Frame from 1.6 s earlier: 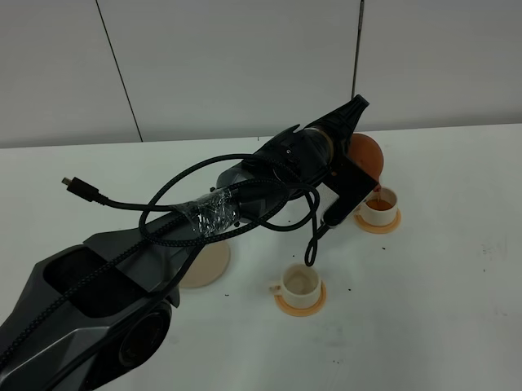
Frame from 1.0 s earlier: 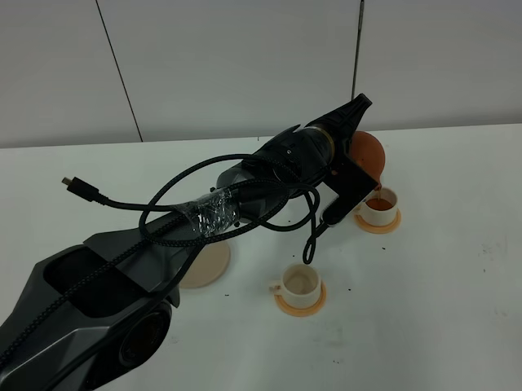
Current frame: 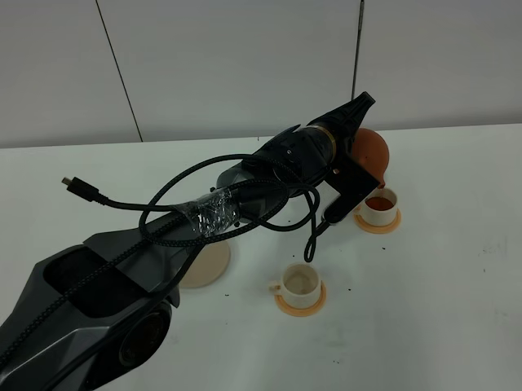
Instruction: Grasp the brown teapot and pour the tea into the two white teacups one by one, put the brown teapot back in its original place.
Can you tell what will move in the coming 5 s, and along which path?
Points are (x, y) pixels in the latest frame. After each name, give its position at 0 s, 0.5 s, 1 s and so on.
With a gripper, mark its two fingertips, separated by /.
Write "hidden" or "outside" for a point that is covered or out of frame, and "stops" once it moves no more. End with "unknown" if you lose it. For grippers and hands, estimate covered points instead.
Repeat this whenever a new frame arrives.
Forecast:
brown teapot: (363, 154) (363, 154) (363, 154) (363, 154) (361, 152) (361, 152) (361, 152) (359, 153) (357, 153) (356, 152) (338, 152)
black robot gripper: (342, 136)/(347, 129) (342, 136)/(347, 129) (342, 136)/(347, 129) (342, 136)/(347, 129) (340, 134)/(345, 127) (340, 134)/(345, 127) (340, 134)/(345, 127) (338, 135)/(343, 128) (335, 137)/(339, 130) (329, 140)/(333, 132) (308, 148)/(310, 140)

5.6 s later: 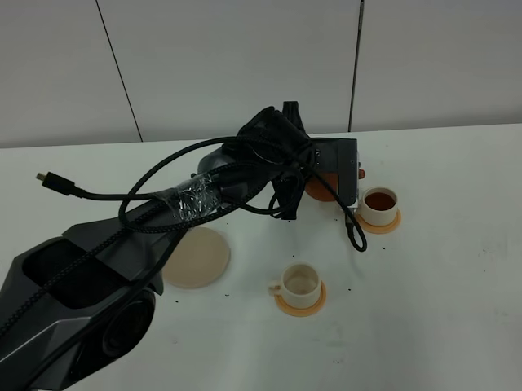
brown teapot: (324, 173) (303, 177) (304, 186) (306, 193) (308, 198) (308, 193) (305, 180) (303, 166) (283, 182) (243, 228) (224, 249)
black robot gripper: (293, 178)/(293, 170) (272, 184)/(272, 176) (273, 193)/(272, 185) (275, 201)/(274, 193) (277, 205)/(276, 197) (277, 201)/(276, 192) (274, 187)/(273, 179) (271, 174)/(270, 165) (250, 189)/(249, 180) (210, 235)/(209, 225) (189, 256)/(188, 246)

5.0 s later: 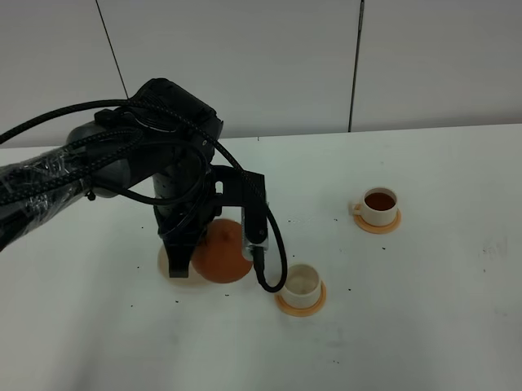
brown teapot: (223, 251) (236, 240) (240, 241) (247, 248) (251, 243) (258, 244) (257, 242) (259, 240) (259, 238) (259, 238) (266, 242)
black robot gripper: (188, 257)/(187, 248) (201, 242)/(202, 232) (205, 239)/(206, 229) (212, 242)/(214, 232) (216, 235)/(219, 225) (224, 233)/(227, 224) (223, 230)/(226, 221) (226, 226)/(229, 217) (227, 223)/(230, 214) (228, 221)/(232, 212) (236, 224)/(240, 215)

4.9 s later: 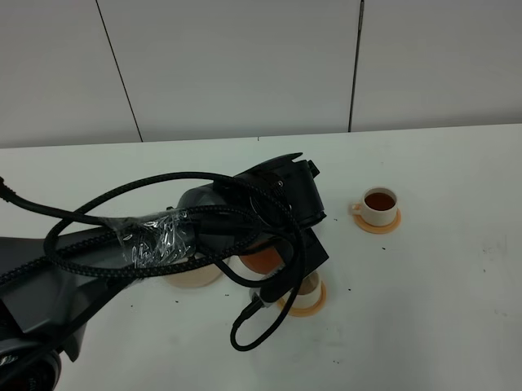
brown teapot: (265, 244) (270, 235) (270, 234) (271, 233) (271, 233) (272, 232) (273, 231) (274, 232) (277, 234) stops
black robot gripper: (235, 226)/(239, 217) (241, 214)/(246, 206) (241, 212)/(246, 204) (242, 211)/(247, 203) (242, 211)/(247, 203) (244, 210)/(249, 202) (246, 208)/(251, 200) (247, 208)/(252, 200) (251, 209)/(256, 201) (254, 209)/(259, 202) (255, 209)/(260, 202)

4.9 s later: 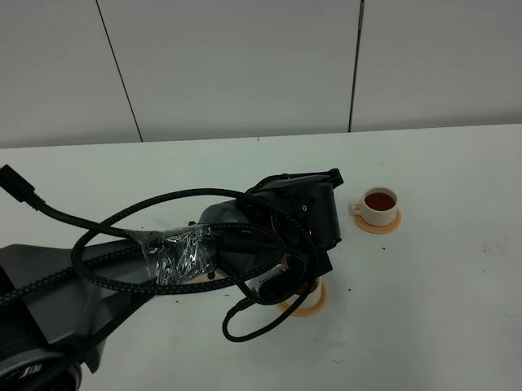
brown teapot: (279, 235) (284, 234) (283, 230) (282, 229) (282, 228) (282, 229) (282, 229) (282, 227) (282, 226) stops
black robot gripper: (254, 209)/(259, 202) (259, 207)/(265, 199) (259, 202)/(264, 195) (259, 200)/(264, 193) (259, 199)/(265, 192) (259, 199)/(266, 193) (261, 198)/(267, 192) (261, 196)/(268, 190) (262, 194)/(269, 188) (263, 193)/(270, 187) (265, 191)/(272, 184)

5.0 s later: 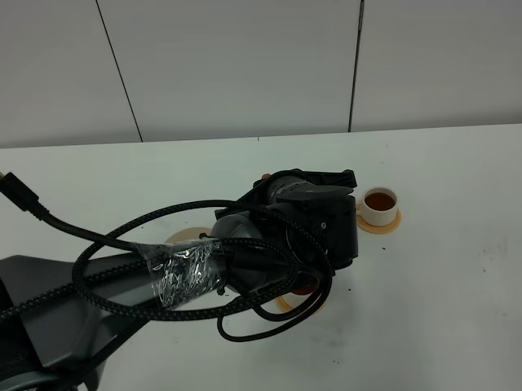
brown teapot: (285, 223) (287, 222) (289, 222) (289, 230) (282, 234) (277, 234) (265, 238) (254, 246) (253, 254) (251, 251) (249, 249)
black robot gripper: (265, 191)/(272, 184) (268, 190)/(274, 183) (270, 190)/(277, 183) (266, 202)/(272, 195) (252, 214)/(257, 206) (240, 225)/(243, 215) (227, 235)/(229, 225) (217, 246)/(217, 236) (216, 254)/(217, 244) stops

